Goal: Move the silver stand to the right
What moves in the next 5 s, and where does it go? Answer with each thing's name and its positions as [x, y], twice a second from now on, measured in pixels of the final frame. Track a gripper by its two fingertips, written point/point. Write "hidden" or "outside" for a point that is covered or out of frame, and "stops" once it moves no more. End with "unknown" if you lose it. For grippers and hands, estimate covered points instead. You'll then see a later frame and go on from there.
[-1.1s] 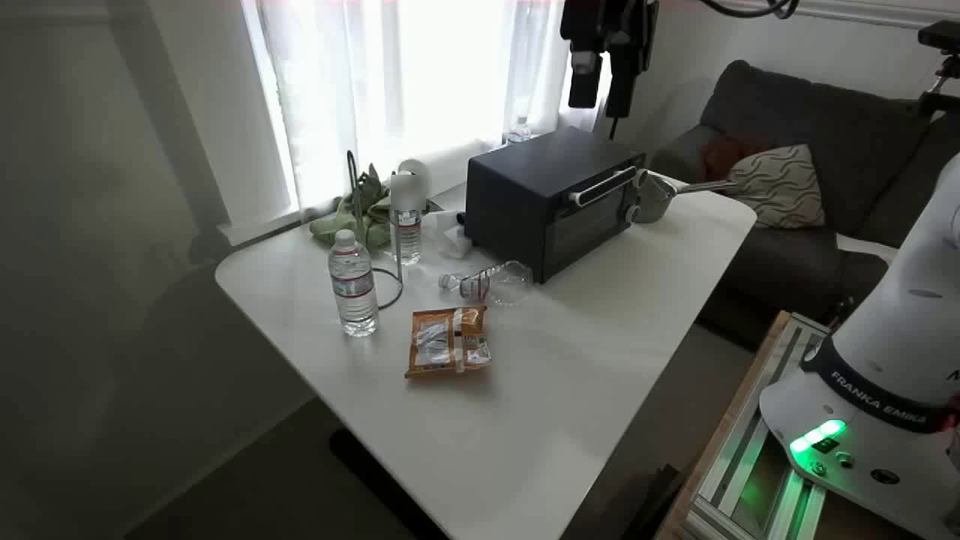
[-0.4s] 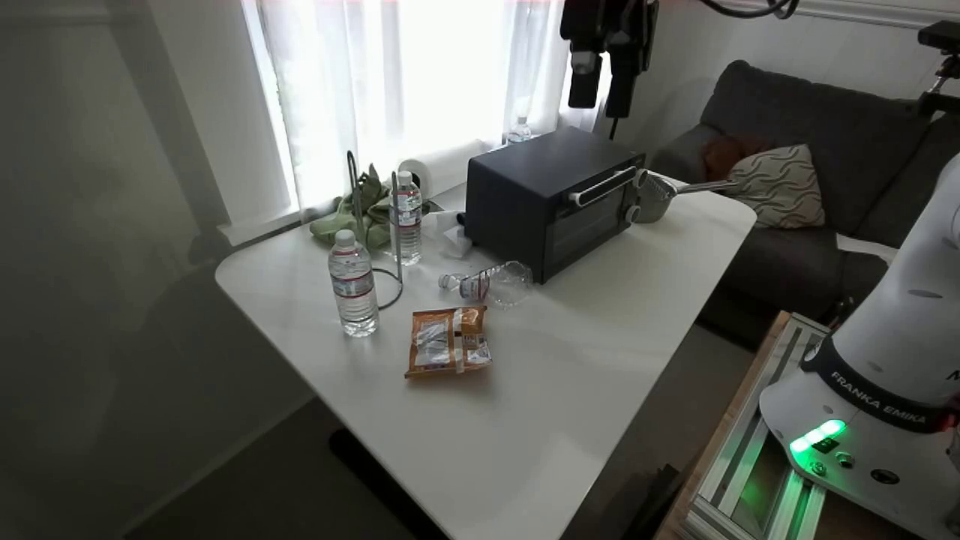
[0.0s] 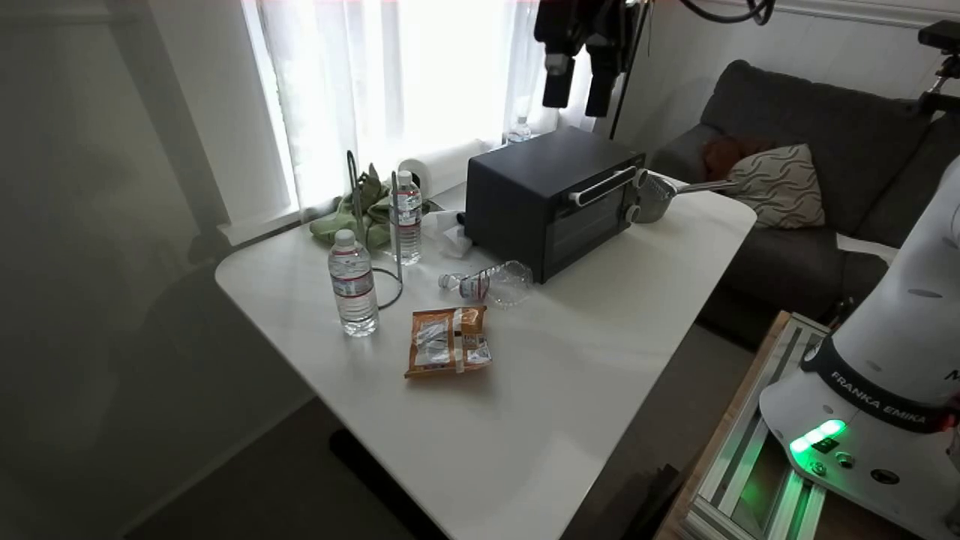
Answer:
silver wire stand: [374, 246] [374, 246] [374, 246] [374, 246] [374, 246] [360, 196] [338, 112] [316, 28] hidden hidden [639, 0]
gripper: [594, 117]/[555, 110] [494, 129]/[435, 137] [419, 118]/[359, 127] [382, 137]/[325, 143] [368, 155]/[332, 160] [357, 166]/[350, 167] [315, 118]/[311, 119] outside outside outside outside

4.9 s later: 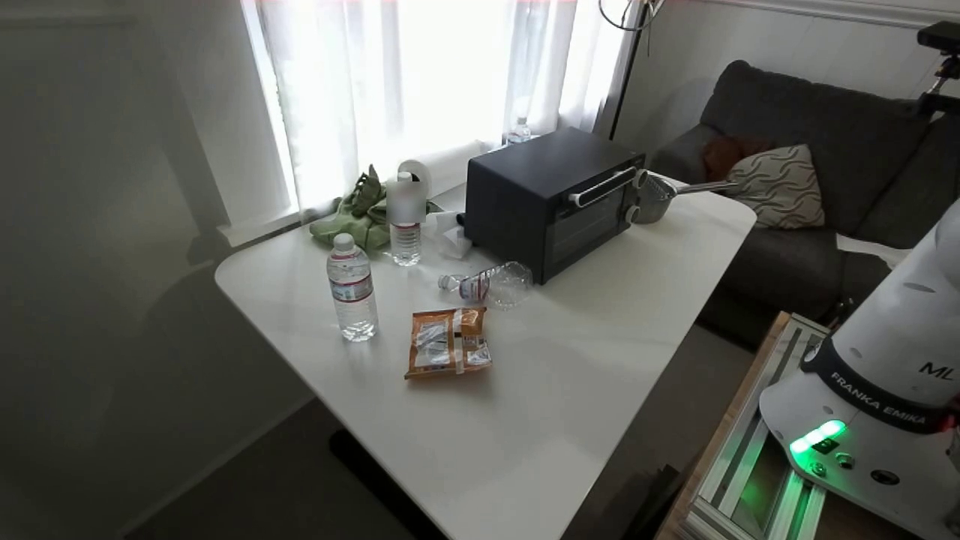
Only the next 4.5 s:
silver wire stand: [638, 0] [649, 0] [658, 4] [695, 41] [706, 85] [699, 112] [687, 130] [681, 139] [677, 145] [675, 149]
gripper: outside outside outside outside [730, 22]/[727, 22] [719, 57]/[716, 56] [703, 76]/[700, 75] [701, 87]/[699, 87] [700, 88]/[687, 84] [716, 49]/[681, 44]

